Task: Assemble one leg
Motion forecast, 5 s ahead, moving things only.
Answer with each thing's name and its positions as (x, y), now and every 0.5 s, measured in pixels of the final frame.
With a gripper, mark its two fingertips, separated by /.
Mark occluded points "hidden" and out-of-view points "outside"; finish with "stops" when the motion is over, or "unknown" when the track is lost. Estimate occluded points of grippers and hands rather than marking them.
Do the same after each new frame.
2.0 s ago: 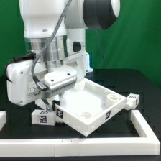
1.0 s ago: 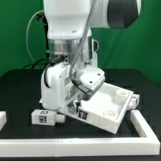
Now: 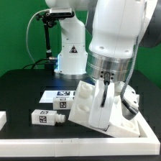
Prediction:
white square tabletop: (105, 110) (106, 116) (107, 121) (107, 122) (107, 123) stops
gripper: (97, 123)/(97, 124) (96, 125)/(96, 126) (99, 138)/(99, 139) (98, 134)/(98, 139) (97, 114)/(99, 131) (98, 95)/(101, 109) (98, 94)/(99, 108) (103, 87)/(100, 98) (104, 88)/(105, 100) (115, 91)/(114, 101) (111, 94)/(115, 103)

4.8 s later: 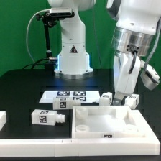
gripper: (116, 92)/(117, 103) (105, 93)/(114, 102) (102, 94)/(119, 102) (104, 86)/(125, 91) (99, 88)/(122, 91) (90, 88)/(112, 91) (87, 89)/(107, 92) (87, 89)/(106, 93) (97, 89)/(116, 93) (94, 92)/(114, 95) (100, 94)/(120, 97)

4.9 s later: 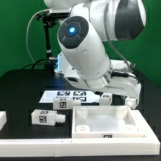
white table leg with markers: (106, 99) (106, 99) (106, 99) (105, 99) (104, 99) (101, 91) (103, 94) (110, 95) (126, 96) (129, 97) (130, 100)
gripper: (101, 94)/(121, 97) (95, 97)/(114, 99) (93, 99)/(112, 101) (94, 100)/(111, 102) (98, 100)/(106, 101) (98, 88)/(107, 88) (94, 88)/(104, 88) (105, 83)/(116, 82) (118, 84)/(130, 83) (122, 85)/(135, 84) (124, 85)/(138, 84)

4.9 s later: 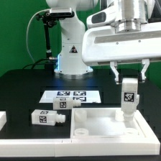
white table leg with markers: (129, 99) (132, 106) (134, 113) (133, 116) (134, 116) (135, 117) (135, 117) (135, 117) (135, 117) stops
gripper: (123, 82)/(138, 81) (128, 94)/(142, 93) (129, 99)/(143, 99) (128, 102)/(141, 102) (126, 103)/(142, 102) (116, 100)/(147, 101) (111, 98)/(142, 101) (121, 103)/(152, 105) (123, 108)/(153, 111) (130, 108)/(143, 111) (127, 106)/(134, 110)

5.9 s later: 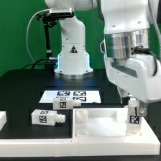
gripper: (128, 105)/(135, 113) (121, 106)/(145, 113) (122, 111)/(150, 114) (129, 111)/(140, 114) (134, 110)/(137, 115) (130, 110)/(139, 116) (121, 112)/(147, 117) (122, 112)/(150, 114) (129, 112)/(140, 115) (134, 111)/(138, 116) (125, 110)/(147, 114)

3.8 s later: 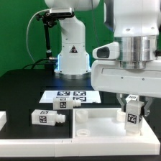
gripper: (128, 112)/(142, 114) (133, 111)/(138, 116) (131, 111)/(141, 115) (121, 111)/(149, 114) (118, 113)/(147, 112) (126, 112)/(139, 113) (130, 111)/(138, 115) (133, 111)/(136, 115) (116, 111)/(142, 117) (119, 113)/(149, 114) (126, 113)/(142, 115)

